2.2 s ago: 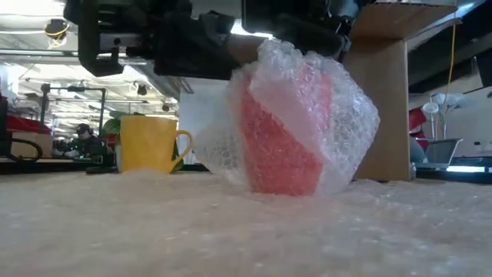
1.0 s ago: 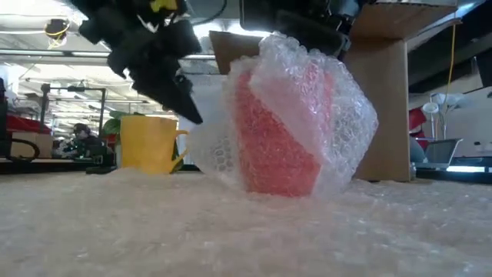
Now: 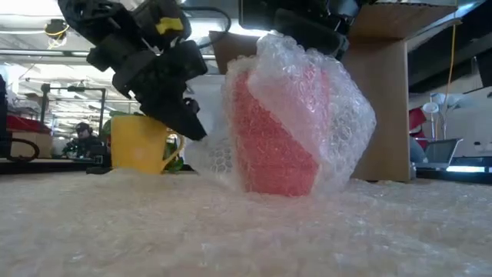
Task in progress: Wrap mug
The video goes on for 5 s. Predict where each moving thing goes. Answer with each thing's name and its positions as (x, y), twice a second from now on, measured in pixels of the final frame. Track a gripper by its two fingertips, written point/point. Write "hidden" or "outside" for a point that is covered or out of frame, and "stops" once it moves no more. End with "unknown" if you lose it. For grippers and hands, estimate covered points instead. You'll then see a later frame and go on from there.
red mug: (282, 130) (282, 130) (281, 130) (281, 130) (281, 130) (281, 130) (281, 130) (281, 130) (280, 130) (272, 131) (261, 132)
small bubble wrap piece: (288, 122) (288, 121) (291, 118) (290, 115) (288, 118) (285, 120) (285, 120) (285, 120) (283, 116) (278, 115) (271, 117)
left gripper: (199, 140)/(207, 135) (200, 133)/(206, 128) (214, 110)/(220, 102) (218, 88)/(229, 75) (206, 94)/(231, 85) (202, 103)/(230, 88) (206, 106)/(225, 95) (214, 100)/(221, 93) (225, 78)/(233, 70) (235, 71)/(245, 63) (242, 82)/(251, 75)
right gripper: (277, 109)/(284, 109) (276, 109)/(283, 109) (276, 109)/(283, 109) (276, 109)/(283, 109) (276, 109)/(283, 109) (275, 109)/(282, 109) (275, 109)/(282, 109) (275, 109)/(282, 109) (274, 110)/(281, 110) (267, 111)/(274, 111) (257, 113)/(264, 113)

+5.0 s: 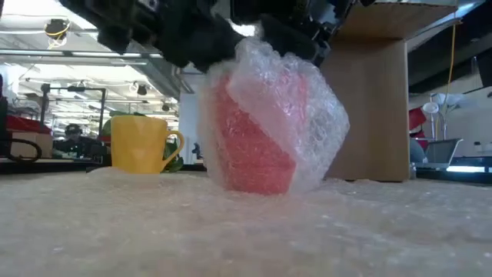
red mug: (261, 132) (261, 132) (260, 132) (257, 131) (255, 131) (257, 130) (261, 131) (263, 131) (279, 132) (304, 132) (307, 132)
small bubble wrap piece: (271, 117) (271, 117) (270, 116) (267, 116) (265, 116) (268, 115) (274, 115) (273, 114) (289, 115) (317, 117) (321, 117)
large bubble wrap sheet: (231, 223) (231, 223) (231, 223) (231, 223) (231, 223) (231, 223) (231, 223) (232, 223) (238, 223) (248, 224) (249, 224)
left gripper: (242, 82)/(251, 75) (242, 89)/(250, 82) (244, 92)/(251, 84) (241, 94)/(248, 86) (235, 93)/(243, 85) (231, 87)/(242, 79) (233, 82)/(246, 75) (227, 64)/(242, 58) (238, 88)/(249, 82) (260, 142)/(263, 133) (261, 141)/(264, 133)
right gripper: (257, 113)/(264, 113) (264, 91)/(271, 92) (257, 68)/(265, 71) (254, 71)/(262, 74) (255, 83)/(263, 85) (267, 93)/(274, 95) (268, 105)/(275, 107) (268, 105)/(276, 107) (279, 110)/(287, 111) (298, 118)/(305, 118) (301, 121)/(308, 121)

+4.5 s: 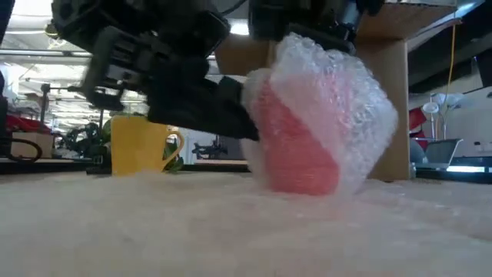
red mug: (304, 132) (307, 132) (310, 132) (312, 132) (315, 132) (317, 131) (320, 130) (318, 128) (312, 127) stops
small bubble wrap piece: (317, 117) (321, 117) (326, 117) (329, 117) (331, 117) (329, 116) (330, 116) (327, 114) (320, 113) (319, 113) (316, 112)
left gripper: (260, 142)/(263, 133) (261, 141)/(264, 133) (261, 140)/(264, 133) (265, 138)/(268, 132) (268, 136)/(271, 130) (266, 127)/(269, 121) (267, 94)/(270, 88) (267, 65)/(269, 60) (265, 62)/(267, 57) (270, 63)/(272, 57) (274, 73)/(276, 67)
right gripper: (298, 118)/(305, 118) (301, 121)/(308, 121) (304, 125)/(311, 125) (306, 123)/(314, 123) (309, 122)/(317, 122) (306, 111)/(314, 111) (305, 119)/(313, 119) (303, 115)/(310, 115) (299, 113)/(306, 113) (297, 110)/(305, 110) (293, 95)/(301, 96)

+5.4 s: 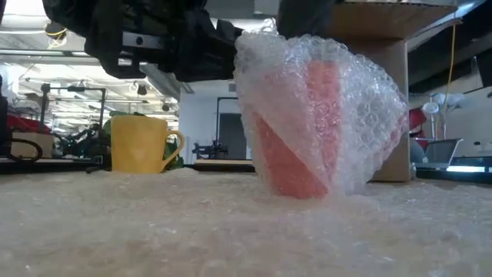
red mug: (309, 129) (309, 129) (307, 129) (307, 129) (311, 129) (311, 129) (311, 129) (316, 129) (322, 129) stops
small bubble wrap piece: (315, 112) (315, 112) (312, 112) (312, 113) (318, 115) (318, 115) (318, 115) (324, 112) (330, 111) stops
left gripper: (275, 75)/(277, 69) (275, 76)/(276, 70) (273, 78)/(275, 72) (271, 77)/(273, 71) (274, 76)/(276, 69) (276, 76)/(277, 70) (278, 77)/(279, 71) (286, 73)/(288, 67) stops
right gripper: (288, 69)/(295, 71) (278, 43)/(287, 44) (267, 59)/(275, 61) (295, 73)/(303, 75) (303, 104)/(310, 106) (303, 105)/(310, 106) (302, 105)/(310, 107) (303, 104)/(310, 106) (308, 87)/(316, 89) (301, 56)/(309, 58) (299, 54)/(307, 55)

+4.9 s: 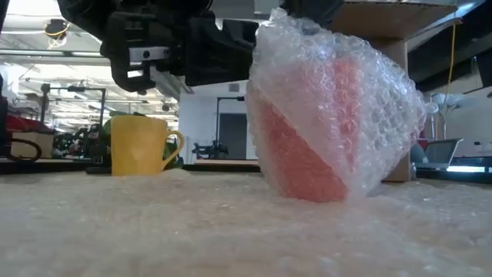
red mug: (321, 129) (325, 125) (317, 123) (315, 123) (313, 122) (322, 128) (347, 123) (343, 124) (344, 125) stops
small bubble wrap piece: (329, 109) (332, 112) (323, 109) (321, 109) (316, 109) (327, 119) (354, 110) stops
left gripper: (288, 75)/(289, 69) (285, 77)/(287, 71) (272, 74)/(274, 68) (214, 84)/(223, 78) (280, 136)/(259, 131) (288, 152)/(276, 142) (278, 164)/(282, 157) (232, 140)/(238, 131) (215, 132)/(221, 121) (214, 134)/(220, 123) (208, 137)/(214, 127)
right gripper: (296, 45)/(304, 47) (311, 86)/(318, 88) (298, 103)/(306, 105) (296, 105)/(304, 107) (291, 112)/(298, 113) (303, 129)/(311, 129) (328, 112)/(336, 112) (323, 108)/(331, 108) (319, 85)/(327, 86) (313, 53)/(321, 55) (303, 39)/(311, 41)

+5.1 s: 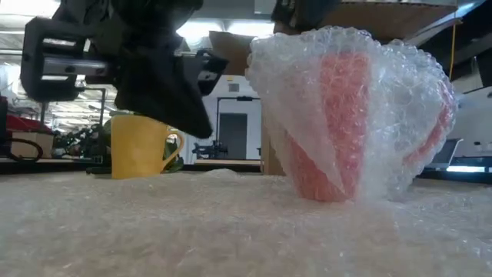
red mug: (347, 126) (348, 123) (331, 121) (357, 127) (366, 129) (368, 129) (366, 129) (365, 129) (361, 128) (356, 128) (356, 128)
small bubble wrap piece: (351, 111) (354, 109) (334, 105) (361, 116) (368, 117) (370, 117) (367, 116) (367, 117) (361, 116) (354, 115) (354, 115)
large bubble wrap sheet: (256, 223) (256, 223) (249, 223) (268, 219) (270, 220) (270, 221) (269, 221) (269, 221) (267, 221) stops
left gripper: (206, 138)/(213, 129) (157, 148)/(166, 140) (239, 134)/(247, 123) (295, 162)/(300, 154) (274, 161)/(280, 153) (221, 156)/(227, 148) (197, 152)/(205, 145) (191, 155)/(199, 148) (194, 152)/(202, 144) (198, 147)/(206, 138) (194, 148)/(202, 139)
right gripper: (301, 40)/(309, 42) (334, 105)/(341, 106) (311, 92)/(319, 93) (332, 115)/(340, 116) (340, 120)/(348, 121) (343, 120)/(351, 122) (342, 72)/(349, 74) (341, 93)/(348, 95) (339, 88)/(346, 90) (336, 72)/(344, 73) (333, 43)/(341, 45)

